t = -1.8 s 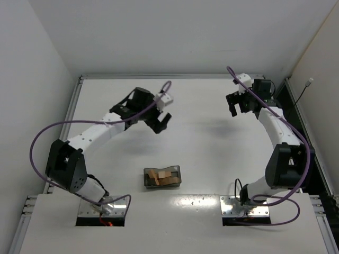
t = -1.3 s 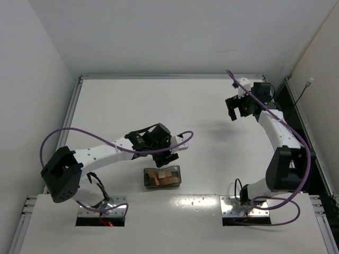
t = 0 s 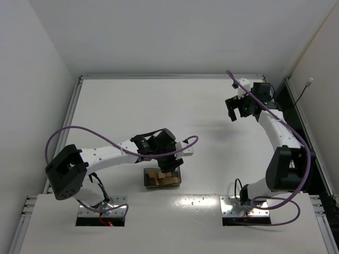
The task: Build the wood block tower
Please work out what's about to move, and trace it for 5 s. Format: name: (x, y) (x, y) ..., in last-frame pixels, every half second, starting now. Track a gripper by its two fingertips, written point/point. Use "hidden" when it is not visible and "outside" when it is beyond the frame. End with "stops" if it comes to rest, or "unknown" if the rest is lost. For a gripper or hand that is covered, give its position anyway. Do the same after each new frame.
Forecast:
smoky transparent plastic bin: (162, 177) (165, 180) (165, 167) (166, 150) (159, 129) (157, 124) (155, 124) (156, 121) (156, 119) (163, 94) (143, 118)
flat wooden plank: (155, 177) (156, 183) (159, 170) hidden hidden hidden hidden hidden hidden (165, 142) (165, 142)
flat wooden plank: (169, 181) (172, 183) (173, 166) hidden hidden hidden hidden hidden (188, 144) stops
thick rectangular wooden block: (154, 175) (155, 179) (156, 168) hidden hidden (154, 124) (154, 126) hidden hidden (169, 131) (169, 131)
small light wooden cube: (168, 174) (169, 176) hidden hidden hidden hidden hidden hidden hidden (189, 137) (189, 137)
small light wooden cube: (162, 175) (163, 177) (164, 166) hidden hidden hidden hidden hidden (183, 150) stops
robot's left gripper: (172, 164)/(174, 171) (173, 172)/(173, 172) (170, 154)/(170, 154) (166, 135)/(166, 135) (159, 121)/(159, 121) (157, 116)/(157, 116) (161, 116)/(161, 116) (167, 114)/(167, 114) (166, 111)/(166, 111) (160, 86)/(160, 86) (139, 107)/(139, 107)
robot's right gripper: (229, 115)/(244, 107) (229, 116)/(244, 109) (228, 117)/(244, 109) (228, 120)/(243, 112) (229, 123)/(244, 115) (235, 120)/(252, 114) (240, 119)/(258, 115) (243, 120)/(260, 116) (242, 120)/(259, 117) (240, 117)/(257, 113) (227, 116)/(242, 110)

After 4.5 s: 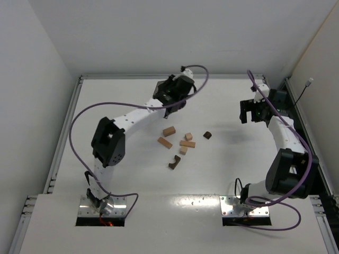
smoky transparent plastic bin: (163, 94) (143, 117) (120, 100) (107, 101) (97, 101) stops
robot's left gripper: (160, 86)/(160, 86) (139, 108)/(139, 108) (115, 93)/(115, 93) (99, 96)/(99, 96) (86, 98)/(87, 97) (80, 102)/(95, 96) (72, 72)/(89, 66) (124, 119)/(140, 123) (129, 120)/(145, 125) (127, 117)/(143, 121) (126, 117)/(142, 120)
robot's right gripper: (240, 117)/(257, 113) (227, 116)/(242, 110) (225, 116)/(239, 110) (224, 116)/(239, 111) (224, 118)/(238, 113) (224, 118)/(239, 113) (225, 114)/(240, 108) (211, 128)/(219, 112) (198, 148)/(197, 135) (192, 147)/(191, 141) (192, 152)/(191, 148)

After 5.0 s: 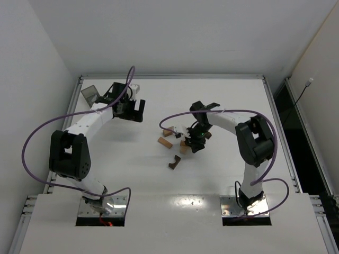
flat wooden plank: (188, 144) (188, 144) (188, 144) (188, 144) (190, 139) (202, 124) (227, 118) (232, 117) stops
robot's left gripper: (126, 117)/(142, 120) (127, 118)/(143, 121) (127, 117)/(142, 120) (127, 118)/(143, 120) (127, 118)/(143, 121) (138, 125)/(150, 136) (159, 132)/(161, 147) (167, 135)/(164, 149) (170, 139)/(167, 148) (168, 142)/(165, 150) (168, 143)/(168, 145)
robot's right gripper: (192, 152)/(191, 148) (190, 148)/(189, 143) (191, 149)/(190, 143) (188, 147)/(188, 142) (190, 147)/(190, 145) (204, 123)/(206, 121) (226, 119)/(229, 118) (230, 118)/(232, 117) stops

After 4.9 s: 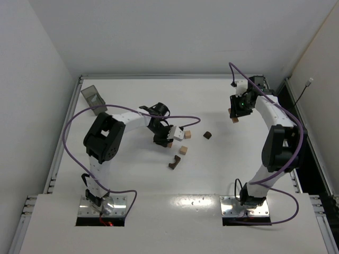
flat wooden plank: (165, 142) (166, 137) (167, 108) (164, 113) (161, 126) (165, 137) (166, 139) (164, 130) (167, 132) (175, 143) (169, 135)
flat wooden plank: (233, 115) (228, 114) (215, 105) (198, 117) (191, 125) (188, 135) (189, 142) (191, 141) (197, 138) (202, 132) (199, 123)
thick rectangular wooden block: hidden hidden (169, 131) (169, 131) (169, 131) (174, 137) (175, 138) (175, 138) (175, 138) (183, 147) (187, 151)
small light wooden cube: (188, 134) (188, 134) (188, 134) (188, 134) (188, 134) (185, 141) (184, 145) (184, 146) (184, 146) (190, 151) (192, 154)
small light wooden cube: (183, 150) (183, 150) (183, 150) (183, 150) (183, 150) (183, 150) (182, 152) (182, 152) (182, 152) (185, 155) (187, 159)
robot's left gripper: (168, 144)/(167, 146) (168, 137)/(168, 140) (169, 104)/(170, 106) (166, 111)/(168, 113) (163, 125)/(165, 126) (168, 136)/(170, 137) (170, 140)/(171, 141) (167, 124)/(168, 126) (169, 130)/(171, 132) (180, 141)/(181, 143) (175, 138)/(177, 140)
robot's right gripper: (231, 117)/(234, 116) (226, 116)/(229, 115) (214, 105)/(216, 105) (196, 119)/(198, 119) (189, 127)/(191, 126) (186, 138)/(188, 137) (188, 145)/(190, 144) (190, 144)/(192, 143) (195, 140)/(198, 140) (200, 134)/(203, 133) (198, 126)/(200, 126)

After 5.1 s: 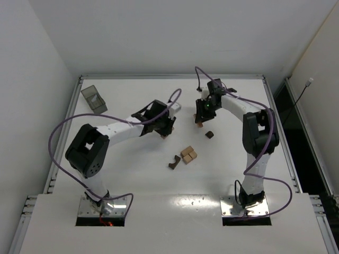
flat wooden plank: (167, 133) (163, 119) (165, 124) (169, 121) (169, 122) stops
flat wooden plank: (198, 121) (187, 124) (185, 122) (182, 123) (180, 123) stops
robot's left gripper: (169, 131)/(171, 132) (163, 116)/(165, 116) (165, 122)/(168, 122) (170, 119)/(172, 119) (170, 121)/(172, 120) (170, 122)/(174, 121) (170, 122)/(174, 121) (170, 113)/(175, 113) (164, 116)/(164, 116) (165, 124)/(165, 124) (167, 123)/(167, 123)
robot's right gripper: (196, 123)/(198, 122) (185, 125)/(187, 125) (183, 123)/(186, 123) (179, 124)/(182, 124) (178, 124)/(181, 124) (176, 124)/(181, 124) (176, 123)/(181, 124) (177, 113)/(181, 113) (189, 115)/(189, 115) (189, 123)/(189, 123) (187, 124)/(187, 124)

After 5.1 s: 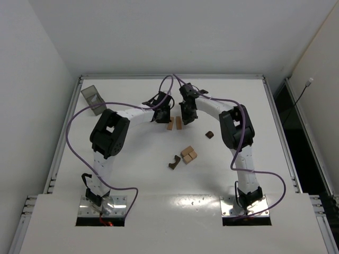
robot's left gripper: (168, 122)/(168, 122) (169, 123)/(169, 123) (170, 123)/(170, 123) (167, 122)/(167, 122) (157, 117)/(157, 117) (146, 125)/(161, 132) (132, 129)/(149, 132) (129, 129)/(146, 132) (131, 131)/(148, 133) stops
robot's right gripper: (184, 124)/(184, 124) (182, 124)/(182, 124) (180, 125)/(180, 125) (183, 125)/(183, 125) (196, 117)/(196, 117) (199, 147)/(205, 136) (197, 159)/(210, 153) (186, 162)/(200, 153) (185, 160)/(199, 151) (181, 162)/(195, 153) (182, 162)/(195, 153)

